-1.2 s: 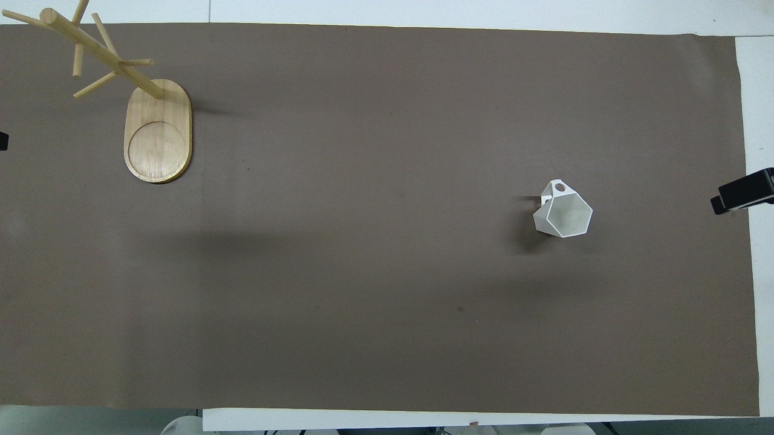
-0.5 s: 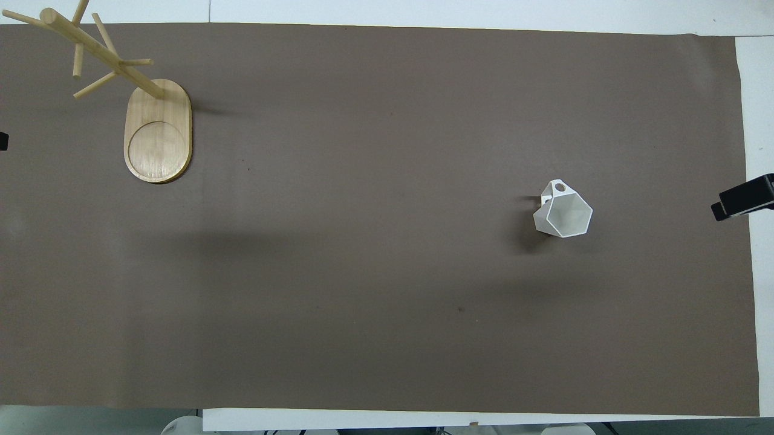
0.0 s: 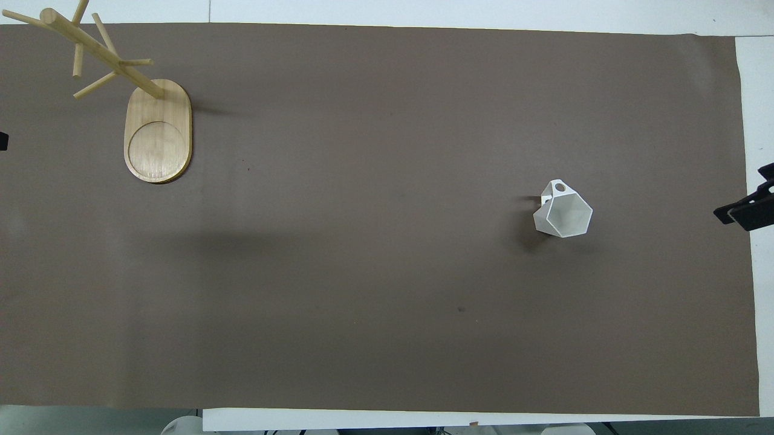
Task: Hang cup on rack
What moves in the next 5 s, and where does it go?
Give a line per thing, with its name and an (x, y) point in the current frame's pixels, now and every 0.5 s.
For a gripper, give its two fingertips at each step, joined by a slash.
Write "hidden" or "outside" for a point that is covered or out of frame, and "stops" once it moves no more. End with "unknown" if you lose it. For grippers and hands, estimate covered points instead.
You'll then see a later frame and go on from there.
white faceted cup: (564, 210) (564, 210) (564, 210) (564, 210) (564, 210) (564, 210) (562, 211) (552, 207) (498, 192) (399, 176) (368, 179)
robot's left gripper: outside outside outside outside outside outside outside outside (29, 151)/outside (228, 153)/(166, 165) (336, 168)/(282, 188)
robot's right gripper: (765, 176)/(722, 214) (725, 155)/(720, 202) (637, 161)/(641, 206) (593, 194)/(596, 237) (572, 191)/(574, 234) (559, 193)/(561, 236) (547, 196)/(549, 239) (535, 202)/(538, 237) (479, 175)/(483, 212) (387, 168)/(387, 207) (357, 170)/(353, 211)

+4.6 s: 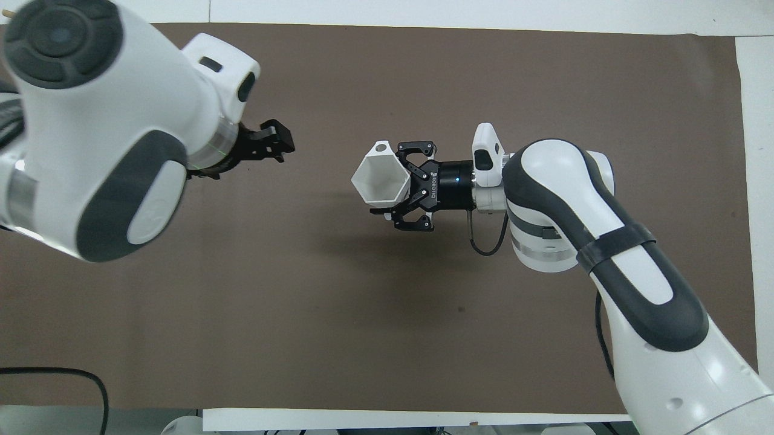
white faceted cup: (381, 175) (363, 180) (365, 180) (366, 179) (361, 174) (296, 94) (232, 81) (185, 80) (162, 83) (156, 85) (152, 85)
robot's left gripper: (277, 156)/(219, 172) (339, 168)/(285, 189) (357, 185)/(314, 204) (344, 191)/(342, 193) (342, 188)/(339, 189) (277, 115)/(275, 117) (214, 90)/(213, 92) (165, 98)/(164, 100) (153, 101)/(152, 103) (141, 102)/(137, 110) (112, 109)/(86, 147)
robot's right gripper: (373, 167)/(371, 207) (360, 169)/(355, 209) (361, 168)/(356, 208) (362, 167)/(356, 207) (368, 158)/(361, 207) (448, 147)/(448, 199) (572, 151)/(580, 201) (683, 127)/(675, 182) (772, 150)/(723, 187) outside/(710, 192) outside/(707, 203)

